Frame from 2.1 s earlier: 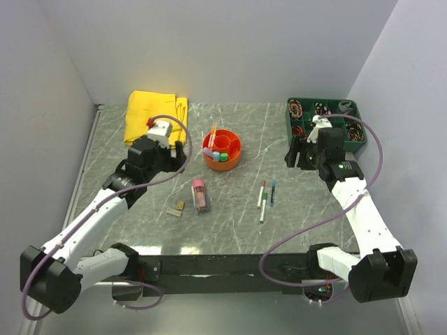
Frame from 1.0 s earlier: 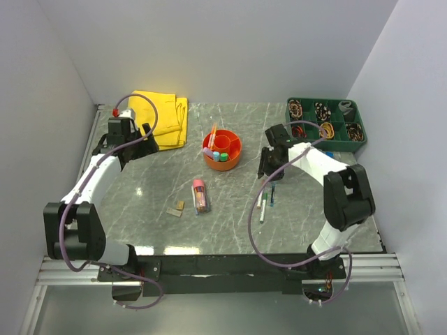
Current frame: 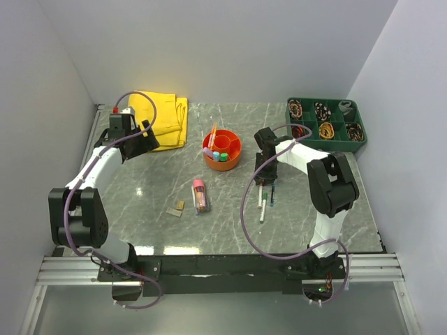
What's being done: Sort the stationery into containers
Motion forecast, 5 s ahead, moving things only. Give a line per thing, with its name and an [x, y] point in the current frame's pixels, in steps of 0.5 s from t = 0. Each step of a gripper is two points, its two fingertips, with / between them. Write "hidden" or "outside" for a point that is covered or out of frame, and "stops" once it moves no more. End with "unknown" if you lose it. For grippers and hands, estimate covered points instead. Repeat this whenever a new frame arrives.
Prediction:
white marker with orange cap: [261, 194] [258, 188] [249, 164] [239, 139] [235, 133] [236, 134] [236, 134] [236, 139] [236, 146] stops
robot's left gripper: [140, 152]/[159, 144] [141, 151]/[159, 144] [141, 146]/[159, 141] [141, 146]/[159, 142] [141, 146]/[159, 143] [141, 148]/[159, 144] [142, 151]/[160, 147] [142, 151]/[160, 147] [142, 152]/[160, 148] [144, 149]/[162, 144] [150, 148]/[166, 142]
robot's right gripper: [257, 184]/[263, 185] [259, 177]/[259, 177] [246, 123]/[246, 123] [238, 123]/[238, 123] [235, 122]/[235, 122] [235, 124]/[235, 124] [235, 124]/[235, 124] [235, 125]/[235, 125] [234, 129]/[240, 127] [262, 146]/[271, 144] [269, 169]/[279, 169]

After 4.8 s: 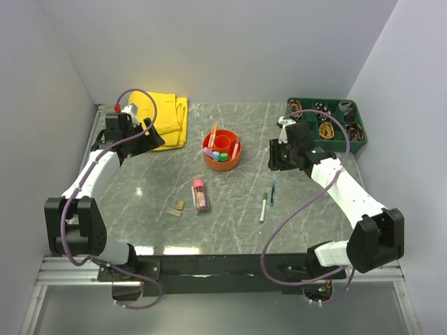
white marker with green cap: [263, 208] [263, 208] [263, 208] [265, 209] [254, 172] [241, 134] [236, 126] [237, 138] [237, 146] stops
robot's left gripper: [148, 148]/[164, 142] [154, 160]/[170, 154] [149, 160]/[166, 154] [149, 161]/[166, 154] [149, 161]/[166, 155] [145, 151]/[162, 144] [145, 151]/[162, 145] [145, 151]/[162, 145] [153, 164]/[169, 158] [184, 170]/[188, 173] [189, 200]/[189, 205]
robot's right gripper: [269, 166]/[278, 165] [266, 192]/[276, 192] [263, 197]/[271, 198] [263, 199]/[267, 199] [258, 175]/[258, 175] [242, 121]/[242, 121] [237, 116]/[237, 116] [236, 126]/[236, 126] [236, 133]/[242, 132] [249, 127]/[257, 126] [262, 145]/[269, 144]

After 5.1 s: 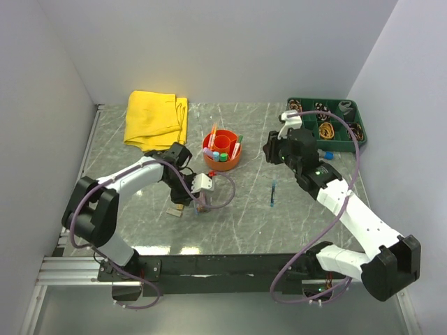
white marker with lavender cap: [194, 200] [194, 200] [194, 200] [195, 200] hidden hidden hidden [244, 122] [246, 127] [242, 137] [237, 140]
clear pencil tube with pink cap: [200, 195] [200, 195] [203, 195] [205, 194] [205, 194] [205, 194] [213, 193] [207, 194] [196, 196] [194, 197] [200, 195]
robot's left gripper: [190, 198]/[189, 205] [193, 195]/[188, 207] [196, 202]/[189, 212] [199, 203]/[192, 211] [198, 206]/[193, 210] [197, 207]/[195, 208] [200, 185]/[199, 186] [247, 122]/[248, 124] [251, 120]/[252, 121] [247, 129]/[248, 130] [239, 136]/[239, 136]
robot's right gripper: [264, 147]/[271, 146] [272, 149]/[279, 148] [278, 149]/[285, 149] [280, 149]/[288, 149] [282, 149]/[290, 149] [283, 149]/[290, 149] [284, 149]/[291, 150] [294, 149]/[300, 150] [295, 151]/[302, 152] [296, 153]/[302, 154] [293, 155]/[299, 156]

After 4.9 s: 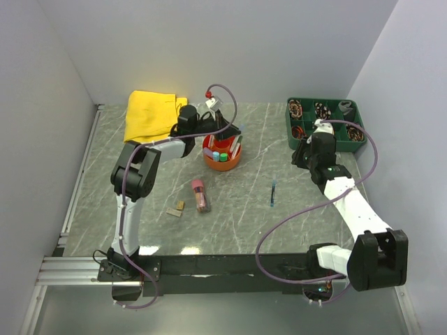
white marker with lavender cap: [237, 139] [234, 144] [233, 146] [233, 147] [233, 147] [233, 147] [233, 147] hidden hidden [233, 147] hidden
dark blue pen: [272, 193] [272, 193] [272, 193] [272, 193] [268, 186] [229, 127] [210, 130] [209, 135] [210, 138] [211, 141] hidden
robot's left gripper: [240, 132]/[241, 133] [235, 138]/[237, 143] [227, 120]/[230, 129] [198, 129]/[204, 137] [187, 130]/[194, 138] [172, 130]/[181, 136] [160, 134]/[171, 139] [160, 135]/[171, 140] [161, 135]/[171, 139] [160, 136]/[172, 141] [158, 152]/[173, 152]
robot's right gripper: [294, 155]/[300, 156] [292, 157]/[298, 158] [281, 173]/[287, 174] [274, 176]/[279, 177] [274, 173]/[274, 173] [233, 101]/[233, 101] [207, 106]/[207, 106] [205, 115]/[205, 115] [206, 124]/[208, 124] [209, 117]/[217, 114] [206, 146]/[217, 139]

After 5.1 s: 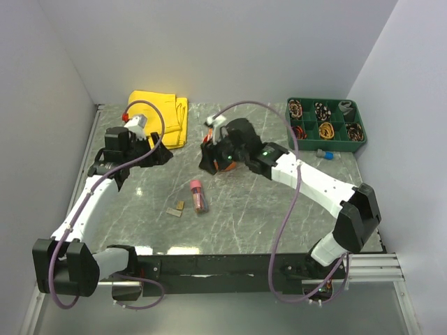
clear pencil tube with pink cap: [197, 196] [197, 196] [197, 196] [199, 195] [195, 178] [201, 112] [219, 112] [221, 133] [222, 136] [223, 140] [224, 146]
robot's left gripper: [156, 156]/[172, 154] [129, 162]/[149, 153] [124, 164]/[144, 154] [126, 165]/[145, 155] [128, 163]/[147, 153] [133, 155]/[151, 147] [133, 150]/[152, 142] [134, 150]/[153, 143] [134, 153]/[153, 145] [136, 152]/[154, 145] [156, 170]/[174, 169]
robot's right gripper: [199, 166]/[210, 157] [188, 186]/[201, 182] [189, 185]/[202, 181] [192, 188]/[203, 184] [183, 171]/[193, 165] [202, 113]/[212, 106] [223, 94]/[231, 85] [220, 129]/[226, 121] [221, 134]/[226, 125] [221, 135]/[227, 127] [222, 146]/[228, 137]

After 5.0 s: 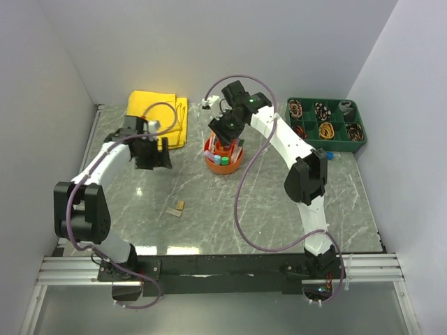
robot's left gripper: [154, 168]/[171, 167] [165, 192]/[183, 194] [172, 197]/[184, 199] [177, 204]/[184, 205] [199, 172]/[199, 172] [229, 125]/[229, 126] [232, 128]/[233, 128] [229, 129]/[234, 131] [226, 127]/[235, 131] [225, 125]/[231, 129] [205, 137]/[213, 145]
robot's right gripper: [222, 145]/[228, 137] [225, 132]/[234, 122] [234, 131]/[244, 120] [244, 123]/[255, 114] [255, 116]/[268, 108] [265, 113]/[277, 106] [268, 113]/[281, 106] [269, 113]/[281, 106] [269, 113]/[281, 106] [268, 114]/[281, 108] [269, 122]/[281, 116]

